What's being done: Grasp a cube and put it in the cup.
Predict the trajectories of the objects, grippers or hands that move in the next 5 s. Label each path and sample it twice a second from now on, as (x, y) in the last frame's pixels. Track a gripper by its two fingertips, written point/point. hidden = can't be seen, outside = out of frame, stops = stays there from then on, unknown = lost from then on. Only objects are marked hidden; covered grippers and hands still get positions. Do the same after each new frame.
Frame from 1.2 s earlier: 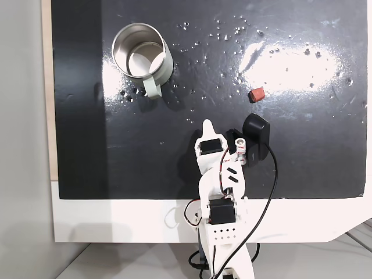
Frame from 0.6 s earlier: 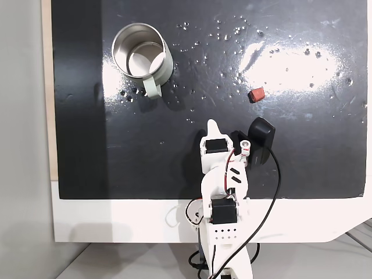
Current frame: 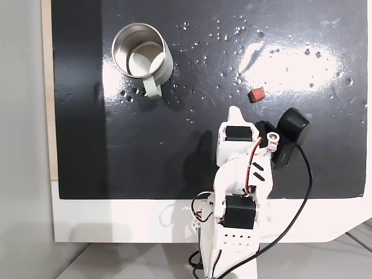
white robot gripper: (233, 106)/(234, 110) (253, 95)/(253, 100) (264, 86)/(266, 97) (260, 80)/(266, 104) (257, 76)/(265, 107) (256, 77)/(264, 108) (257, 84)/(263, 107) (258, 90)/(263, 107) (258, 93)/(263, 107) (264, 91)/(268, 105) (255, 67)/(259, 82)

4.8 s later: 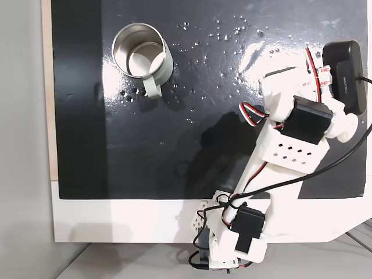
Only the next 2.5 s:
white robot gripper: (273, 87)/(277, 102) (230, 37)/(234, 52) (151, 45)/(156, 59) (129, 53)/(138, 68) (133, 41)/(146, 66) (131, 40)/(145, 67)

